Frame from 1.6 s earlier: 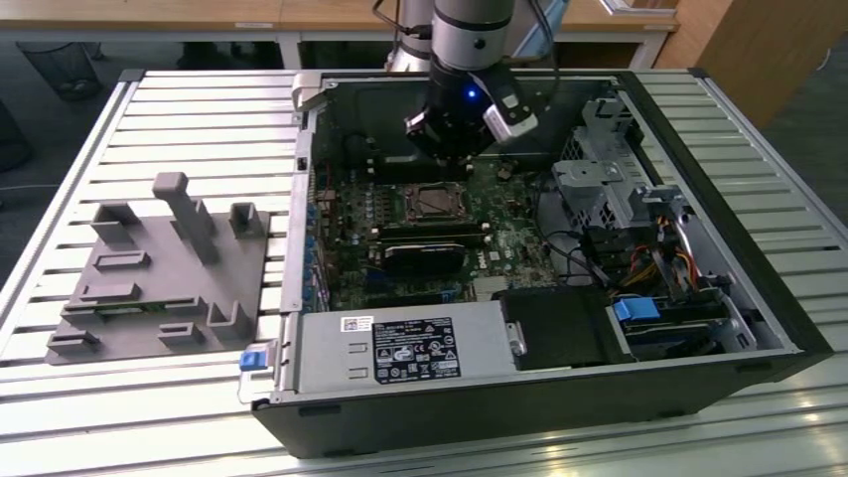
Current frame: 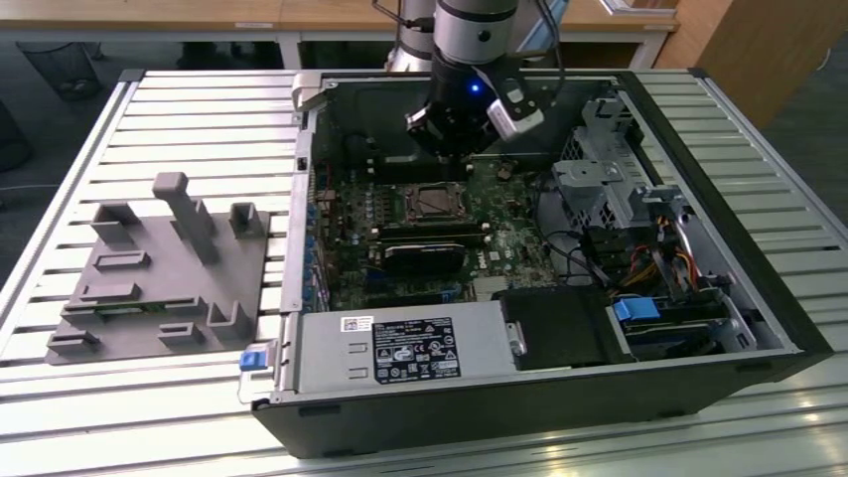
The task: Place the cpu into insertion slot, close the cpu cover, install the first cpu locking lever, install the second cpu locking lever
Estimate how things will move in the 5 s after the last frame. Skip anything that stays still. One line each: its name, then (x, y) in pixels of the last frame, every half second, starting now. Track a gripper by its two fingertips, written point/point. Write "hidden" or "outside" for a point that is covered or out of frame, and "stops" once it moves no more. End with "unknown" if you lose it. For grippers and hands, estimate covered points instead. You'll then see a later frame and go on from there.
gripper: (450, 183)/(450, 183) (451, 184)/(451, 185) (452, 191)/(452, 191) (453, 197)/(453, 197) (452, 197)/(451, 197) (451, 199)/(450, 199) (450, 205)/(450, 205) (449, 207)/(448, 207) (445, 210)/(444, 210) (435, 213)/(434, 213) (428, 216)/(428, 216)

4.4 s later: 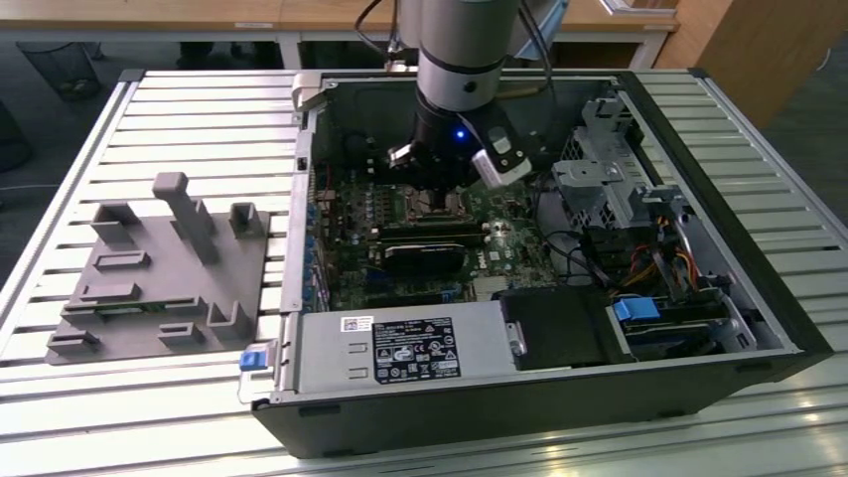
gripper: (437, 212)/(437, 212) (429, 215)/(428, 215) (426, 220)/(426, 220) (424, 221)/(424, 221) (419, 221)/(419, 221) (417, 224)/(417, 224) (417, 227)/(416, 227) (416, 228)/(416, 228) (413, 228)/(413, 228) stops

